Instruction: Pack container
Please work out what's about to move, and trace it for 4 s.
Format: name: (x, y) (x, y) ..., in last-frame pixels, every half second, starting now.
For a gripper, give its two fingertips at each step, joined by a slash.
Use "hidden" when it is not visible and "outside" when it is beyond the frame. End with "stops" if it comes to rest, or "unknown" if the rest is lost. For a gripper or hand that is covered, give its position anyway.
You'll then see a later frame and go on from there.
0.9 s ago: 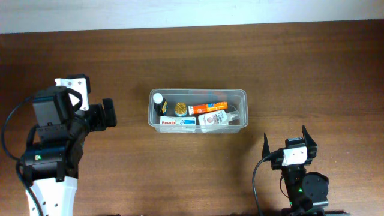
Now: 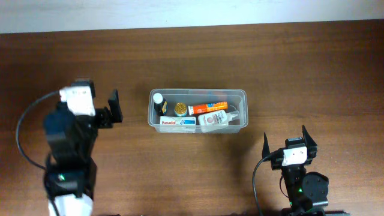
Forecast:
left gripper: (83, 90)/(116, 89) (85, 119)/(123, 118) (93, 133)/(129, 133) stops

